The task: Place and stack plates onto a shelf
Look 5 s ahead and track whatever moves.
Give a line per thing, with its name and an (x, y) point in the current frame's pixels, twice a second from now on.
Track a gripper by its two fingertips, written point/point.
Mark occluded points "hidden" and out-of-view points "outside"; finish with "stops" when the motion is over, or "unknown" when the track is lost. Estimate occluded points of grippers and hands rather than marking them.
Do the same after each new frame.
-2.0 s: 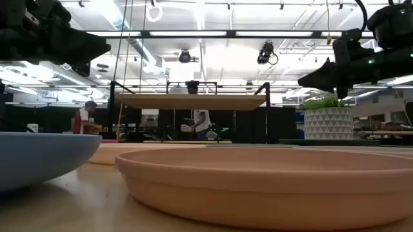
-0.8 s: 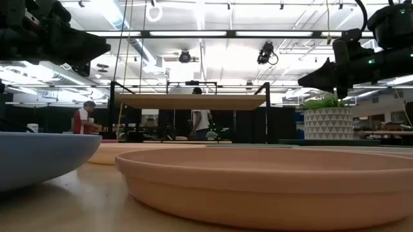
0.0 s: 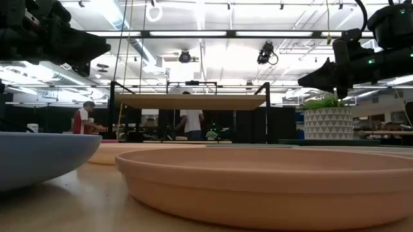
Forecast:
dark green plate: (329, 146) (329, 146) (329, 146) (329, 146) (329, 146) (329, 146) (326, 112) (319, 63) (252, 55) (224, 80) (224, 87)
robot's left gripper: (110, 48)/(105, 43) (110, 39)/(106, 33) (106, 16)/(100, 9) (118, 17)/(114, 11) (121, 27)/(118, 21) (119, 40)/(116, 34) (119, 41)/(116, 36) (119, 40)/(116, 35) (119, 34)/(117, 28) (119, 31)/(115, 24) (117, 38)/(115, 33)
robot's right gripper: (298, 83)/(298, 83) (298, 82)/(298, 83) (292, 63)/(292, 64) (307, 99)/(306, 99) (338, 134)/(331, 131) (347, 149)/(342, 145) (344, 137)/(344, 136) (326, 51)/(325, 51) (258, 48)/(258, 48) (234, 79)/(234, 79) (237, 86)/(236, 85)

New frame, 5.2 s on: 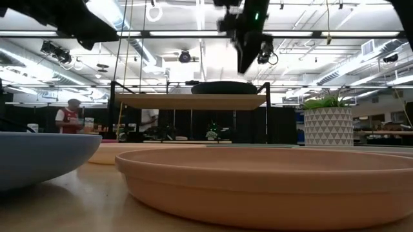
light green plate: (252, 151) (252, 151) (252, 151) (252, 151) (246, 151) (220, 81) (197, 67) (177, 72) (156, 77) (157, 83) (157, 89)
peach plate: (142, 154) (142, 154) (142, 154) (142, 154) (131, 155) (123, 155) stops
robot's left gripper: (119, 40)/(117, 36) (116, 58)/(112, 53) (121, 50)/(116, 44) (121, 50)/(116, 44) (121, 50)/(116, 44) (123, 44)/(119, 37) (99, 68)/(93, 61) (97, 57)/(93, 50) (100, 43)/(98, 36) (109, 11)/(106, 3) (109, 4)/outside
robot's right gripper: (243, 71)/(241, 71) (249, 69)/(247, 68) (252, 130)/(247, 127) (253, 148)/(249, 144) (259, 156)/(258, 155) (245, 74)/(245, 74) (186, 18)/(186, 18) (161, 47)/(161, 47) (164, 73)/(164, 73) (170, 81)/(170, 81) (175, 84)/(173, 83)

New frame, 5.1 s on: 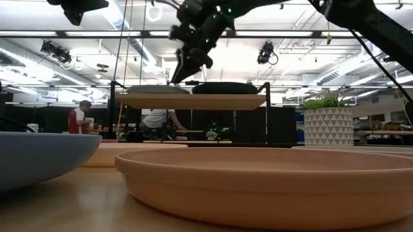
peach plate: (122, 155) (122, 155) (122, 155) (122, 155) (121, 155) (155, 114) (172, 78) (170, 67) (161, 81) (158, 84) (158, 86)
robot's left gripper: (109, 4)/outside (90, 21)/(80, 10) (94, 82)/(87, 75) (61, 131)/(40, 130) (58, 157)/(36, 162) (91, 127)/(90, 127) (159, 43)/(159, 43) (160, 65)/(160, 66) (150, 78)/(150, 78) (152, 78)/(150, 78) (158, 59)/(155, 59)
robot's right gripper: (174, 80)/(173, 79) (199, 50)/(197, 53) (241, 84)/(237, 85) (264, 103)/(261, 103) (252, 94)/(250, 94) (250, 96)/(249, 95) (272, 73)/(272, 74) (267, 77)/(267, 78) (264, 76)/(264, 78) stops

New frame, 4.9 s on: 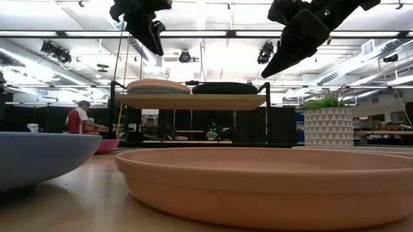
pink plate: (87, 146) (87, 146) (87, 146) (87, 146) (89, 138) (136, 75) (207, 20) (220, 66) (223, 79) (224, 84) (224, 84)
robot's left gripper: (160, 57)/(156, 55) (140, 62)/(134, 57) (82, 120)/(81, 120) (92, 135)/(94, 137) (84, 147)/(85, 148) (149, 15)/(149, 14) (204, 11)/(204, 10) (213, 65)/(213, 65) (216, 73)/(215, 74) (194, 50)/(187, 46) (97, 108)/(79, 100)
robot's right gripper: (264, 76)/(263, 77) (264, 73)/(262, 74) (260, 70)/(259, 71) (258, 68)/(257, 68) (259, 68)/(257, 68) (261, 71)/(260, 71) (270, 66)/(268, 67) (274, 58)/(272, 60) (274, 56)/(273, 59) (277, 64)/(276, 66) (277, 72)/(276, 73)

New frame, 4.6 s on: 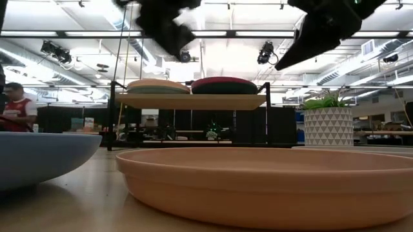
blue plate: (23, 160) (23, 160) (23, 160) (36, 88) (87, 31) (136, 28) (170, 31) (204, 35) (220, 39) (223, 43) (227, 48)
robot's left gripper: (175, 62)/(167, 57) (92, 113)/(73, 104) (66, 146)/(44, 139) (60, 118)/(60, 118) (143, 54)/(143, 54) (172, 53)/(172, 53) (187, 50)/(187, 50) (203, 45)/(203, 45) (212, 35)/(212, 35) (210, 29)/(210, 28) (210, 36)/(210, 36)
robot's right gripper: (277, 69)/(276, 70) (275, 70)/(274, 71) (268, 70)/(266, 71) (264, 69)/(263, 70) (266, 70)/(264, 71) (265, 69)/(264, 71) (265, 69)/(264, 71) (266, 68)/(264, 70) (269, 49)/(267, 53) stops

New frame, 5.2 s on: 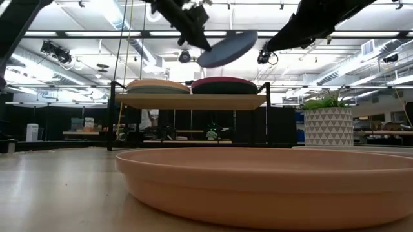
blue plate: (228, 50) (225, 54) (221, 59) (213, 49) (205, 47) (208, 41) (212, 38) (218, 36) (223, 42) (225, 55) (225, 65)
robot's left gripper: (209, 50)/(209, 50) (204, 69)/(204, 68) (204, 62)/(205, 62) (196, 56)/(196, 56) (191, 58)/(191, 58) (196, 53)/(196, 53) (200, 52)/(201, 49) (196, 35)/(199, 29) (187, 17)/(188, 11) (207, 25)/(208, 22) (201, 26)/(201, 22)
robot's right gripper: (269, 46)/(267, 50) (269, 45)/(267, 49) (265, 46)/(264, 46) (249, 40)/(246, 27) (234, 50)/(229, 34) (226, 51)/(222, 39) (228, 47)/(227, 42) (235, 47)/(234, 41) (241, 58)/(240, 53) (242, 74)/(241, 70) (238, 82)/(237, 75)

